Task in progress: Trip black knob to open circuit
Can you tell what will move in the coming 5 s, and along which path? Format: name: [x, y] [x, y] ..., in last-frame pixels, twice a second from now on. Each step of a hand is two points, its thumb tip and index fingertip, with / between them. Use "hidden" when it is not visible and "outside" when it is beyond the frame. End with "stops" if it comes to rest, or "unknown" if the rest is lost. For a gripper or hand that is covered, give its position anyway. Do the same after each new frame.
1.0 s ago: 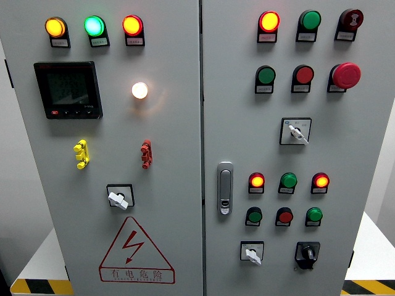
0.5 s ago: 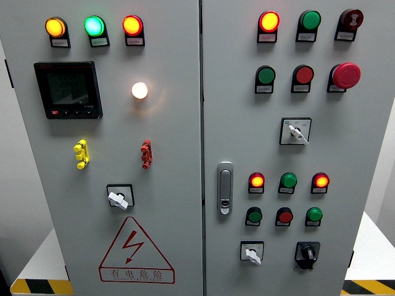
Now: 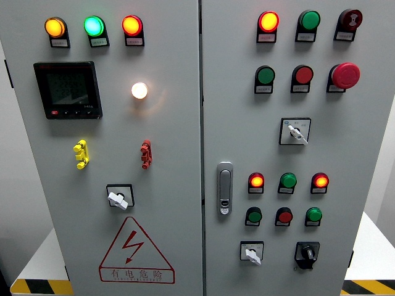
grey robot hand: outside outside outside outside outside outside [321, 295]/[328, 289] [317, 292]/[323, 274] [311, 287]/[317, 269] [307, 285]/[313, 267] [305, 284]/[312, 265]

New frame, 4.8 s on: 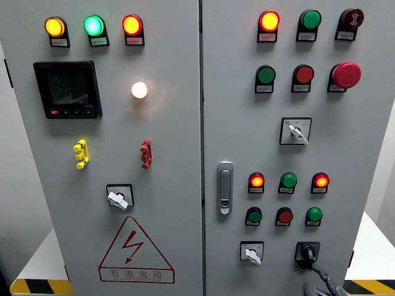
grey robot hand: [306, 284]/[312, 266] [304, 284]/[312, 265] [302, 283]/[310, 264] [298, 285]/[307, 266] [298, 283]/[306, 265] [297, 283]/[305, 265] [296, 282]/[305, 265] [297, 283]/[305, 266] [300, 284]/[307, 267] [307, 285]/[313, 268] [313, 291]/[319, 274]

